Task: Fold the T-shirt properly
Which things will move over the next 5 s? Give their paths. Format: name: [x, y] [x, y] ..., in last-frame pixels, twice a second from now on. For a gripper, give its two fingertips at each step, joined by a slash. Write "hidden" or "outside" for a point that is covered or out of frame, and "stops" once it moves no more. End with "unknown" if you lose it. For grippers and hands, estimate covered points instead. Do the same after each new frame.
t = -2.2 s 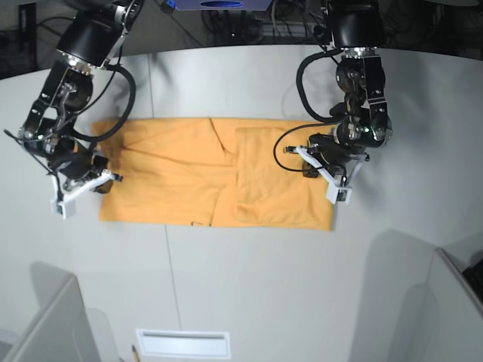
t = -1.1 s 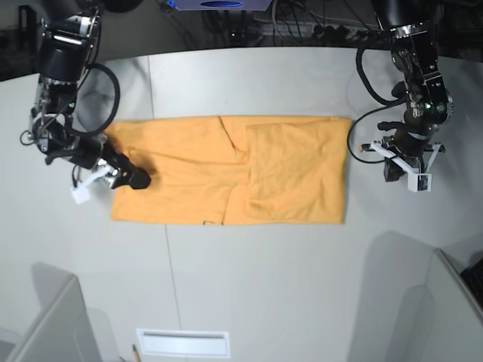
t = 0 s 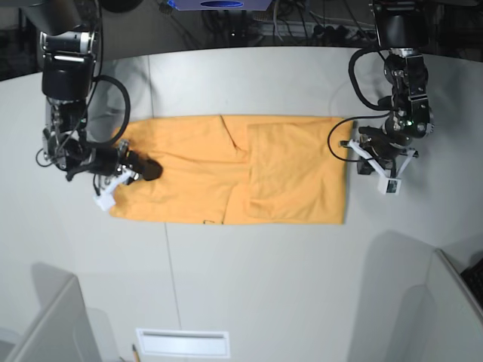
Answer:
orange T-shirt: [230, 170] [229, 173] [244, 175] [257, 175] [259, 174] [260, 175] [261, 176] stops
robot's left gripper: [360, 171]/[360, 171] [319, 179]/[318, 179] [300, 179]/[300, 179] [304, 172]/[304, 172] [307, 168]/[307, 168] [396, 148]/[395, 148] [401, 142]/[401, 142] [435, 140]/[435, 141] [433, 138]/[433, 138] [433, 132]/[433, 132] [433, 132]/[432, 132]
robot's right gripper: [155, 171]/[153, 169] [140, 186]/[138, 186] [214, 206]/[212, 206] [257, 194]/[255, 194] [260, 196]/[258, 195] [285, 196]/[258, 190] [322, 182]/[294, 184] [366, 183]/[340, 196] [282, 212]/[282, 212] [271, 200]/[271, 200] [313, 239]/[313, 239]

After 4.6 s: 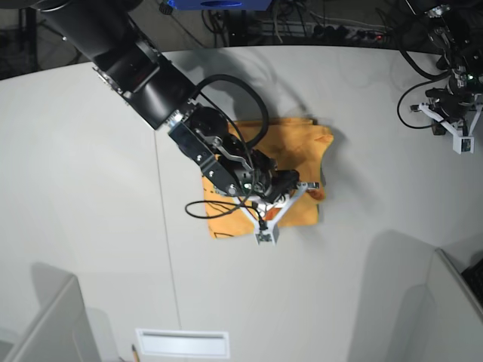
orange T-shirt: [263, 176] [265, 176] [266, 176] [266, 176] [261, 173] [248, 166] [235, 158] [223, 142] [217, 134] [215, 134] [212, 134]
robot's left gripper: [433, 133]/[433, 133] [432, 133]/[432, 133] [410, 141]/[410, 141] [364, 164]/[338, 164] [321, 169]/[298, 176] [317, 169]/[308, 171] [283, 166]/[280, 165] [259, 162]/[257, 159] [234, 159]/[233, 156] [221, 164]/[221, 161] [227, 176]/[227, 173]
robot's right gripper: [282, 204]/[281, 204] [321, 249]/[321, 249] [299, 205]/[299, 205] [210, 181]/[210, 181] [198, 170]/[198, 170] [178, 176]/[178, 176] [147, 170]/[147, 170] [80, 146]/[80, 146] [75, 123]/[74, 123] [79, 121]/[79, 121] [78, 128]/[78, 128]

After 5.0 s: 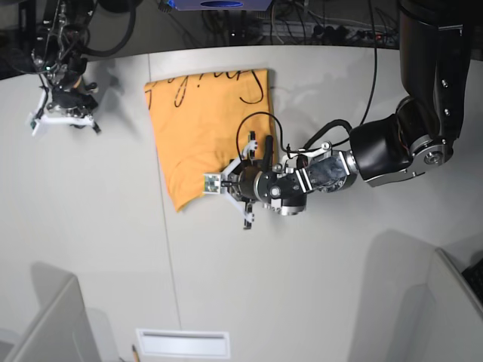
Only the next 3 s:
robot's left gripper: [227, 176]/[227, 173] [226, 197]/[226, 175] [216, 272]/[203, 237] [327, 178]/[327, 177] [315, 63]/[314, 63] outside outside
robot's right gripper: [78, 128]/[78, 128] [83, 133]/[83, 132] [82, 133]/[82, 133] [69, 130]/[69, 130] [89, 53]/[89, 53] outside outside

